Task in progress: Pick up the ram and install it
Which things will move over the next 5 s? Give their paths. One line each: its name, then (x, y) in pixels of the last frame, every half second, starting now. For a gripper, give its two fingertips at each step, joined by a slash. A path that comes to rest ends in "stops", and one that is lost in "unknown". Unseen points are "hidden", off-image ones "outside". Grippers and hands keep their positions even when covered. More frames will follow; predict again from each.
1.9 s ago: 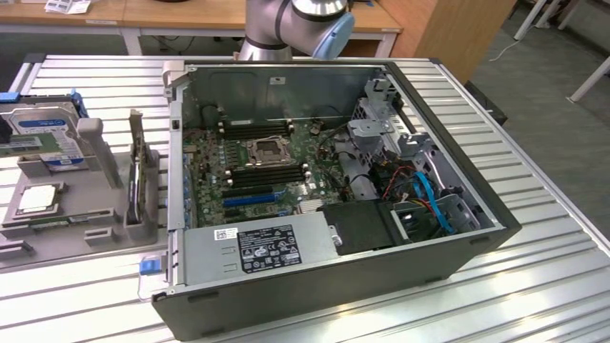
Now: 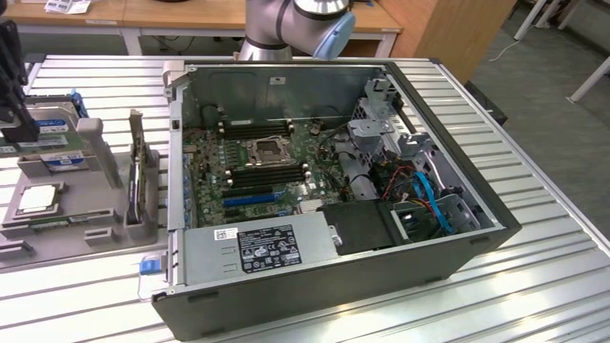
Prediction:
green RAM stick: (4, 147) (11, 146) (19, 146) (27, 146) (35, 145) (42, 145) (50, 145) (58, 144) (66, 143) (74, 143) (82, 143)
gripper: (29, 135)/(29, 136) (40, 135)/(40, 136) (49, 134)/(49, 135) (56, 134)/(56, 135) (63, 133)/(63, 134) (69, 133)/(69, 134) (78, 133)/(78, 134) (84, 132)/(84, 133) (92, 132)/(91, 133) (101, 131)/(101, 132) (109, 131)/(109, 132)

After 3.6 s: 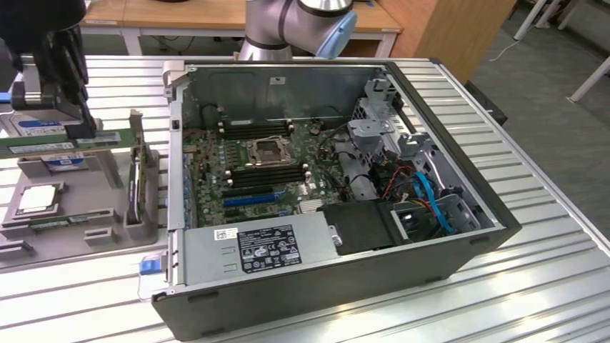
green RAM stick: (60, 144) (68, 143) (75, 143) (83, 143) (91, 142) (99, 141) (106, 141) (113, 141) (120, 140) (127, 140) (134, 139)
gripper: (85, 132)/(85, 133) (93, 132)/(93, 133) (103, 131)/(103, 132) (110, 131)/(110, 132) (117, 130)/(117, 131) (124, 130)/(123, 131) (131, 130)/(131, 131) (137, 129)/(137, 130) (144, 129)/(144, 130) (151, 129)/(151, 129) (158, 128)/(158, 129)

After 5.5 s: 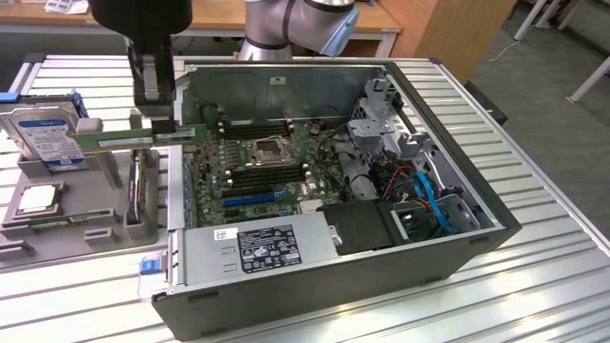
green RAM stick: (141, 139) (148, 138) (156, 138) (164, 137) (171, 137) (178, 136) (184, 135) (191, 135) (197, 134) (203, 134) (210, 134)
gripper: (164, 128)/(164, 129) (172, 127)/(172, 128) (179, 127)/(179, 128) (186, 127)/(186, 127) (193, 126)/(193, 127) (200, 126)/(200, 127) (205, 126)/(205, 126) (211, 125)/(211, 126) (218, 125)/(218, 126) (224, 125)/(224, 125) (231, 124)/(232, 125)

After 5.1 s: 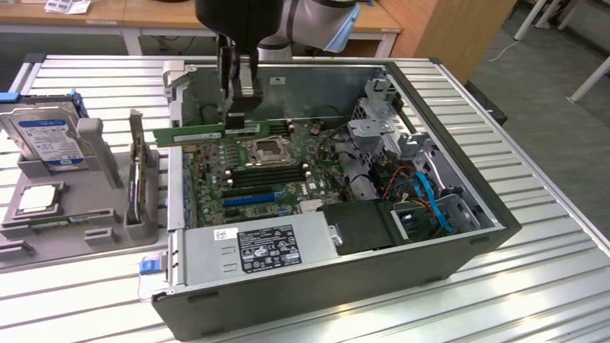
green RAM stick: (212, 133) (219, 133) (226, 132) (232, 131) (238, 131) (244, 131) (250, 131) (255, 131) (255, 131) (260, 130) (264, 130)
gripper: (233, 124)/(233, 125) (240, 124)/(240, 125) (247, 123)/(247, 124) (252, 123)/(252, 124) (258, 123)/(258, 124) (263, 123)/(264, 123) (269, 122)/(270, 123) (274, 122)/(274, 123) (274, 122)/(275, 123) (278, 122)/(278, 123) (283, 122)/(283, 122)

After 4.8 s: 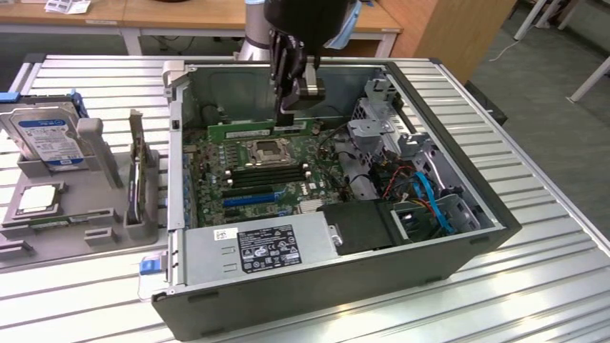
green RAM stick: (263, 130) (265, 130) (266, 129) (266, 129) (265, 127) (265, 125) (263, 122) (262, 119) (261, 116) stops
gripper: (282, 122)/(282, 122) (284, 122)/(284, 122) (284, 122)/(285, 122) (284, 121)/(285, 122) (284, 119)/(284, 120) (283, 117)/(283, 117) (281, 114)/(282, 114) (280, 111)/(281, 111) (279, 108)/(280, 109) (278, 106)/(279, 106) (278, 103)/(278, 104)

